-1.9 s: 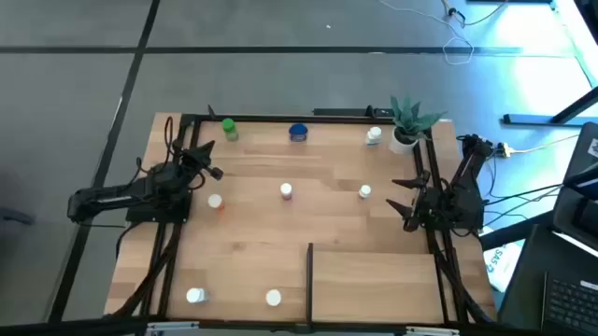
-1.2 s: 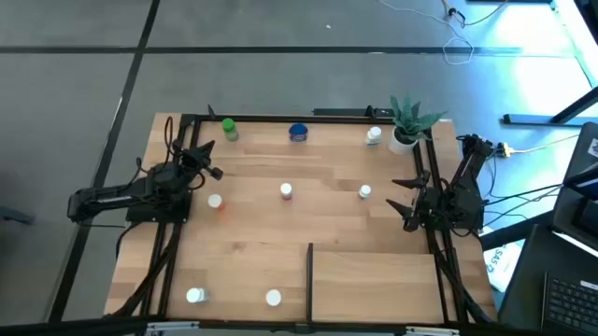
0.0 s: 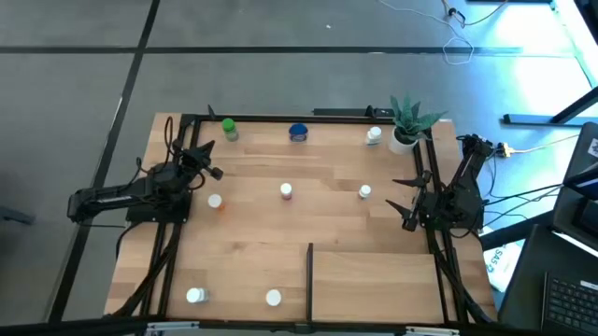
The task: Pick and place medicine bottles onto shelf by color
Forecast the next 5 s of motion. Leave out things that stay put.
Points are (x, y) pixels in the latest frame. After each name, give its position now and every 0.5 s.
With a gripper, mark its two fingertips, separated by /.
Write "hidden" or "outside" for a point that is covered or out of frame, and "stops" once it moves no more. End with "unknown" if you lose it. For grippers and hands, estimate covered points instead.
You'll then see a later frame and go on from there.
robot's left gripper: (215, 141)/(215, 141) (215, 141)/(215, 141) (229, 153)/(229, 153) (226, 147)/(226, 147) (236, 149)/(236, 149) (231, 153)/(231, 153) stops
robot's right gripper: (386, 199)/(393, 180) (386, 199)/(393, 180) (389, 213)/(391, 191) (405, 189)/(410, 165) (404, 172)/(417, 149) (395, 179)/(408, 157) (393, 184)/(403, 162) (395, 211)/(391, 189) (384, 197)/(387, 178) (375, 203)/(379, 185) (371, 204)/(377, 188)

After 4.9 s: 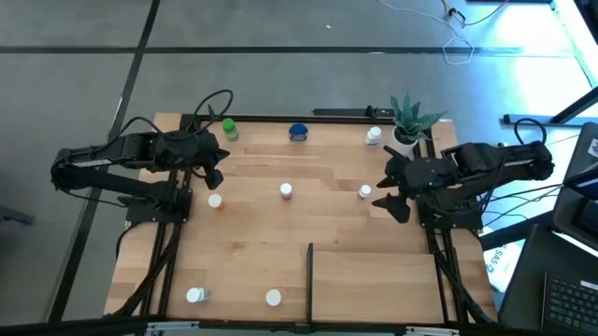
robot's left gripper: (231, 153)/(231, 153) (231, 153)/(231, 153) (231, 153)/(231, 153) (231, 153)/(231, 153) (232, 158)/(232, 158) (234, 166)/(234, 166) (234, 166)/(234, 166) (234, 166)/(234, 166) (234, 166)/(234, 166) (234, 176)/(234, 176) (248, 184)/(248, 184)
robot's right gripper: (372, 204)/(377, 187) (361, 195)/(371, 180) (360, 190)/(374, 180) (361, 192)/(373, 179) (362, 197)/(372, 182) (362, 200)/(371, 186) (362, 199)/(369, 188) (362, 197)/(367, 189) (354, 201)/(356, 192) (361, 217)/(363, 207) (391, 252)/(390, 241)

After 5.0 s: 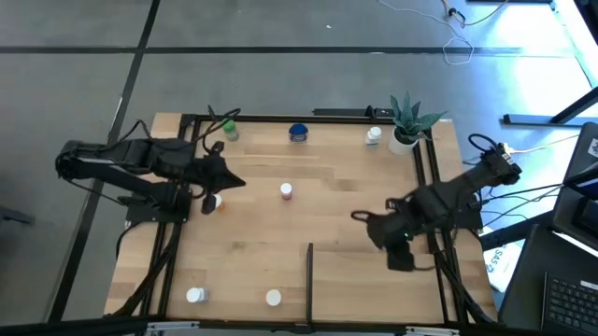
robot's left gripper: (248, 184)/(248, 184) (273, 202)/(273, 202) (272, 226)/(272, 226) (270, 228)/(270, 228) (271, 222)/(271, 222) (272, 216)/(272, 216) stops
robot's right gripper: (391, 252)/(390, 241) (415, 273)/(412, 261) (406, 282)/(406, 270) (414, 299)/(413, 287) (422, 298)/(419, 287) (417, 306)/(415, 295) (419, 307)/(415, 295) (419, 307)/(415, 293) (422, 309)/(418, 294) (421, 310)/(417, 294) (410, 289)/(409, 273)

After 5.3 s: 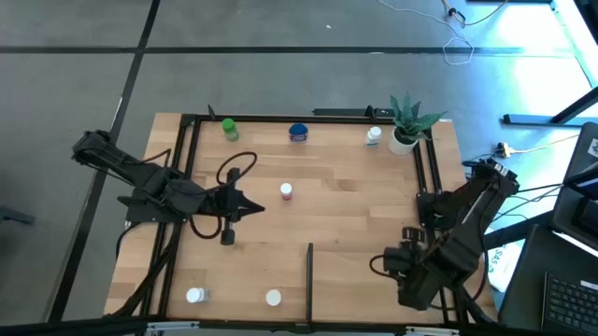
robot's left gripper: (265, 209)/(265, 209) (249, 198)/(249, 198) (229, 193)/(229, 193) (227, 196)/(227, 196) (227, 196)/(227, 196) (226, 194)/(228, 197) (220, 191)/(227, 197) (218, 193)/(225, 197) (218, 192)/(225, 197) (218, 191)/(225, 196) (221, 187)/(227, 194)
robot's right gripper: (395, 275)/(397, 259) (365, 245)/(369, 229) (344, 223)/(347, 208) (332, 203)/(333, 187) (323, 194)/(321, 178) (317, 190)/(315, 175) (314, 190)/(311, 175) (309, 195)/(305, 180) (292, 195)/(290, 182) (285, 194)/(283, 182) (285, 194)/(283, 182)

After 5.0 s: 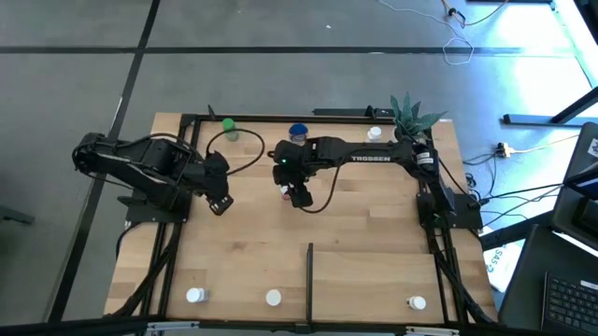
robot's right gripper: (285, 194)/(283, 182) (285, 194)/(283, 182) (284, 194)/(283, 182) (284, 197)/(280, 180) (285, 196)/(283, 180) (286, 195)/(284, 179) (286, 199)/(283, 184) (285, 196)/(284, 186) (288, 200)/(287, 191) (287, 202)/(285, 191) (300, 206)/(298, 194)

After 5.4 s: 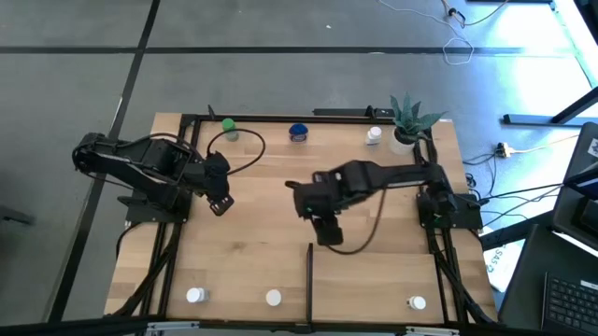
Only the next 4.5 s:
pink bottle with white cap: hidden hidden hidden hidden (377, 269) (382, 287) (382, 297) stops
robot's left gripper: (223, 187)/(228, 194) (223, 187)/(228, 194) (252, 216)/(250, 227) (254, 255)/(249, 267) (252, 266)/(248, 278) stops
robot's right gripper: (317, 222)/(317, 209) (330, 248)/(331, 234) (334, 253)/(334, 238) (352, 256)/(351, 241) (374, 268)/(377, 254) (380, 294)/(384, 281) (380, 301)/(383, 289) (382, 304)/(385, 292) (382, 305)/(385, 290) (381, 309)/(384, 294)

